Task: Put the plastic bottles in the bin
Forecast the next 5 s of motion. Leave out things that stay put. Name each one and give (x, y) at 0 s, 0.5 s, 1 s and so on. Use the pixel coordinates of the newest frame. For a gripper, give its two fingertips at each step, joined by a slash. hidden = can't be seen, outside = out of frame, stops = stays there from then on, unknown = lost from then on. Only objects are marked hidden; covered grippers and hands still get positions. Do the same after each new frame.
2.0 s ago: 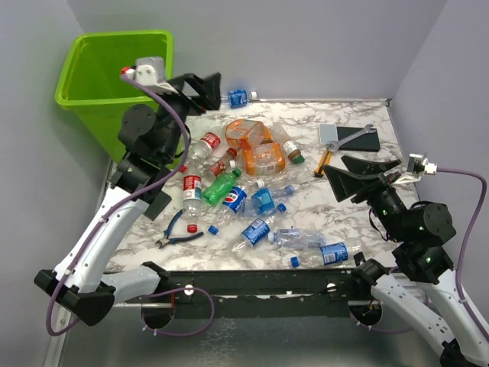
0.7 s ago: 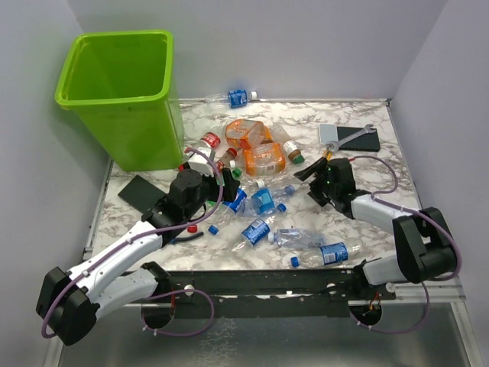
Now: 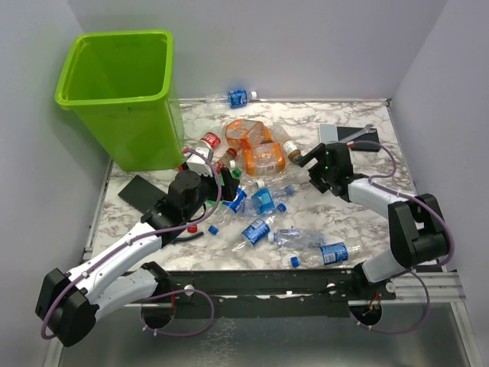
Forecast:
large clear bottle with white cap: (286, 178) (286, 178) (293, 175) (307, 160) (314, 148) (314, 146) (314, 150) (315, 152) (307, 160) (289, 194) (280, 214)
robot's left gripper: (213, 176)/(239, 180) (212, 176)/(237, 180) (211, 175)/(235, 179) (243, 157)/(254, 162) (273, 159)/(278, 170) (282, 154)/(287, 164) (292, 159)/(295, 167) (293, 163)/(295, 167) (285, 150)/(291, 159) (270, 198)/(271, 212) (261, 204)/(261, 220)
robot's right gripper: (296, 162)/(310, 180) (295, 165)/(300, 182) (307, 163)/(310, 173) (323, 154)/(322, 160) (330, 139)/(326, 142) (327, 140)/(323, 140) (325, 146)/(321, 146) (326, 148)/(323, 147) (323, 145)/(339, 140) (307, 187)/(321, 163) (280, 224)/(281, 200)

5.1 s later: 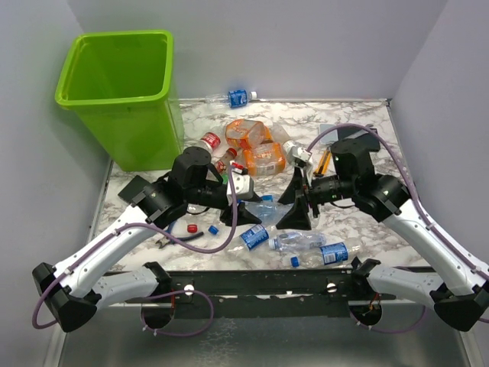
large clear bottle with white cap: (280, 214) (280, 213) (291, 198) (291, 193) (290, 189) (276, 154) hidden hidden hidden hidden hidden
robot's left gripper: (263, 204)/(262, 220) (265, 202)/(264, 219) (245, 145)/(263, 171) (281, 151)/(285, 171) (292, 161)/(293, 172) (284, 149)/(290, 160) (169, 41)/(189, 37) (108, 17)/(125, 7) (118, 49)/(132, 41) (121, 37)/(153, 20) (224, 126)/(254, 134)
robot's right gripper: (276, 226)/(277, 205) (272, 220)/(273, 210) (283, 200)/(286, 191) (286, 189)/(288, 180) (282, 189)/(283, 180) (291, 188)/(300, 166) (311, 190)/(326, 184) (310, 202)/(324, 199) (305, 205)/(322, 203) (308, 202)/(327, 199) (297, 187)/(322, 189)

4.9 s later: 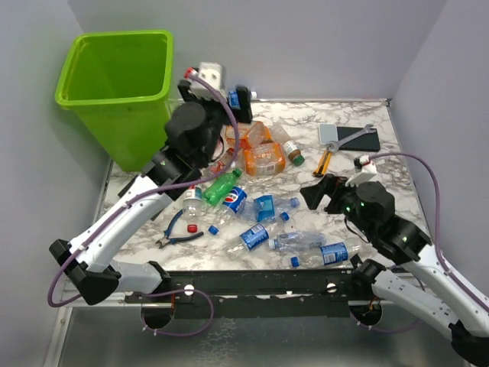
crushed bottle with light blue label: (267, 208) (267, 208) (267, 208) (283, 206) (300, 204) (314, 208) (311, 202) (307, 192) (308, 192) (307, 191) (306, 184)
robot's left gripper: (211, 87)/(247, 91) (215, 175)/(242, 181) (222, 179)/(247, 184) (224, 180)/(248, 185) (224, 182)/(249, 187) (226, 183)/(250, 188) (228, 184)/(251, 189) (231, 187)/(254, 193) (272, 188)/(294, 197) (280, 195)/(291, 200) (276, 197)/(284, 200)
robot's right gripper: (302, 189)/(326, 190) (288, 198)/(312, 203) (286, 200)/(300, 214) (284, 197)/(292, 209) (316, 187)/(323, 197) (316, 198)/(331, 217) (310, 195)/(319, 214) (309, 193)/(319, 209) (313, 196)/(327, 215) (317, 197)/(332, 214) (318, 192)/(334, 206)

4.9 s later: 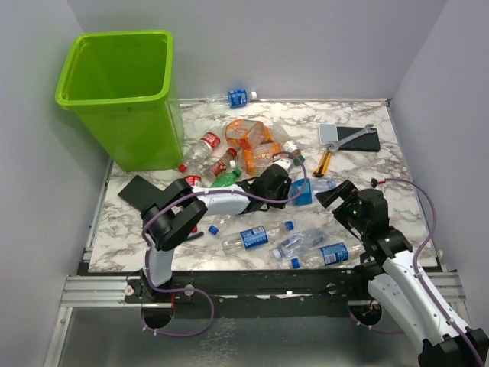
crushed bottle with light blue label: (306, 191) (304, 157) (304, 145) (305, 154) (306, 162) (291, 173) (283, 177) (283, 175) (275, 165) (200, 87) hidden
robot's left gripper: (278, 197)/(286, 200) (279, 177)/(287, 177) (287, 173)/(292, 171) (287, 170)/(292, 169) (246, 152)/(271, 159) (281, 133)/(304, 154) (273, 138)/(293, 150) (280, 145)/(290, 150) (277, 142)/(284, 145) (186, 55)/(198, 55) (100, 23)/(111, 18)
robot's right gripper: (318, 194)/(334, 210) (314, 178)/(330, 183) (306, 157)/(315, 157) (297, 150)/(297, 150) (309, 160)/(310, 159) (287, 185)/(287, 184) (284, 183)/(285, 183) (285, 183)/(286, 182) (275, 189)/(296, 172) (291, 189)/(312, 174) (285, 198)/(308, 197)

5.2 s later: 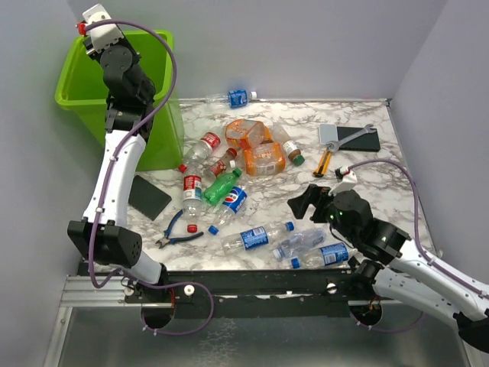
large orange-label bottle with white cap: (261, 160) (261, 160) (261, 160) (261, 160) (261, 160) (263, 161) (270, 169) (277, 178) (277, 182) (289, 178) (295, 176)
brownish bottle with green cap: (287, 144) (287, 144) (287, 144) (287, 144) (287, 144) (288, 143) (292, 142) (308, 140) (312, 139) stops
robot's left gripper: (100, 39)/(109, 34) (120, 53)/(136, 44) (149, 52)/(185, 41) (216, 154)/(243, 163) (207, 181)/(233, 187) (208, 178)/(234, 184) (210, 181)/(236, 187) (228, 191)/(250, 196) (258, 199)/(276, 199) (259, 194)/(277, 194) (254, 180)/(275, 181)
robot's right gripper: (289, 200)/(313, 201) (291, 208)/(313, 206) (292, 199)/(317, 196) (292, 182)/(315, 187) (278, 165)/(297, 176) (272, 155)/(288, 164) (288, 176)/(300, 183) (301, 168)/(319, 177) (289, 167)/(303, 173) (296, 187)/(308, 193) (299, 184)/(316, 195)

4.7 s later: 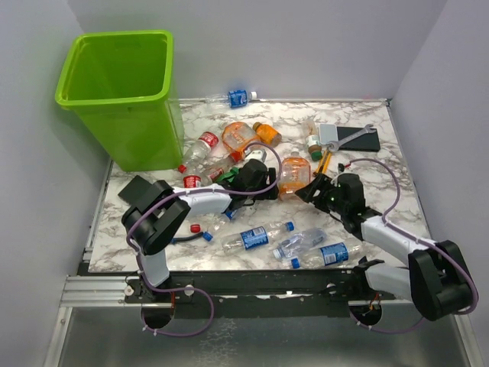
large orange-label bottle with white cap: (294, 176) (295, 175) (296, 175) (294, 175) (295, 173) (306, 149) (293, 161) (288, 167) (277, 156) (215, 86) (140, 36)
robot's left gripper: (259, 190)/(277, 190) (258, 172)/(281, 172) (272, 175)/(288, 176) (274, 173)/(281, 173) (273, 173)/(281, 173) (255, 129)/(280, 132) (265, 116)/(278, 127) (283, 127)/(292, 134) (279, 129)/(284, 132) (189, 53)/(201, 53) (102, 16)/(113, 10)
robot's right gripper: (296, 192)/(309, 198) (300, 183)/(316, 195) (306, 180)/(321, 194) (297, 179)/(311, 191) (293, 180)/(301, 188) (303, 165)/(315, 160) (295, 179)/(308, 167) (290, 183)/(302, 170) (285, 183)/(302, 167) (299, 170)/(314, 163) (290, 196)/(304, 197)

